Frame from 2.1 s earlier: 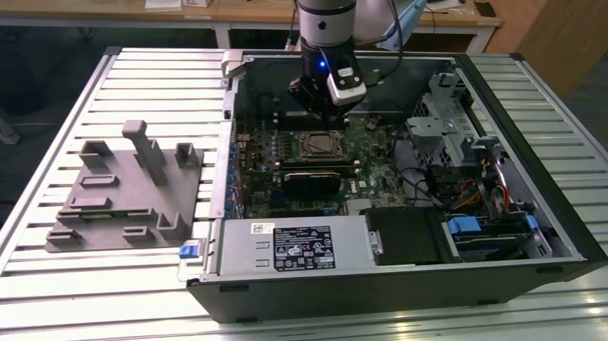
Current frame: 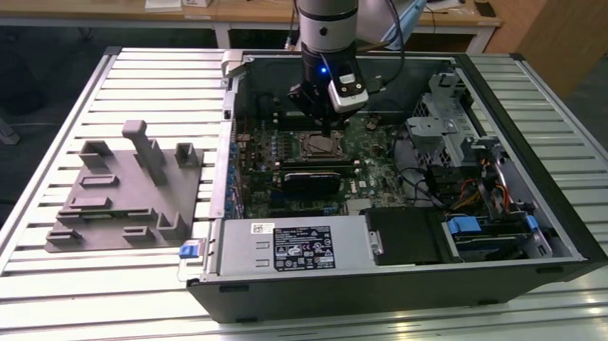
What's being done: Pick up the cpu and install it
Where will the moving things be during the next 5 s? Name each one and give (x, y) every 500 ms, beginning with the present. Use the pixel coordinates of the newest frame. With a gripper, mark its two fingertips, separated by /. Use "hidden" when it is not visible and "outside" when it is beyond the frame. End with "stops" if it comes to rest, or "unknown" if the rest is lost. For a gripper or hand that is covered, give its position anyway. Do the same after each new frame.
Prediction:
gripper: (328, 139)/(328, 139) (328, 140)/(328, 140) (328, 141)/(328, 141) (328, 141)/(328, 141) (328, 143)/(328, 142) (328, 144)/(328, 144) (328, 146)/(328, 146) (328, 149)/(327, 149) stops

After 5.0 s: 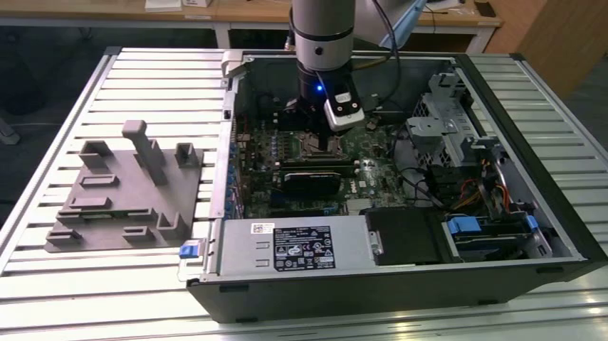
gripper: (325, 152)/(325, 152) (324, 154)/(323, 154) (322, 155)/(322, 154) (320, 156)/(319, 155) (318, 157)/(318, 157) (317, 159)/(317, 159) (315, 159)/(315, 159) (313, 160)/(312, 160) stops

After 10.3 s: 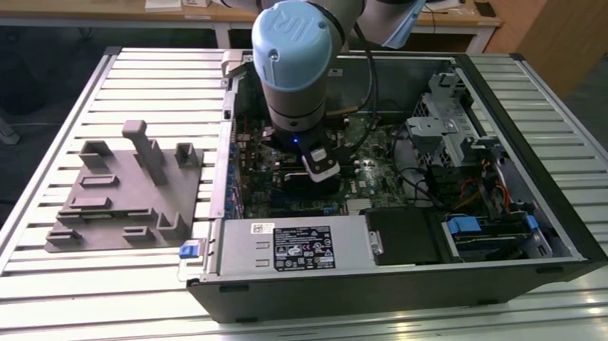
gripper: (303, 160)/(303, 160) (303, 159)/(303, 159) (303, 155)/(303, 155) (304, 151)/(304, 151) (304, 150)/(304, 150) (304, 149)/(303, 149) (308, 149)/(307, 149) (312, 151)/(311, 151) (316, 154)/(315, 154) (320, 153)/(319, 153) (322, 150)/(322, 150)

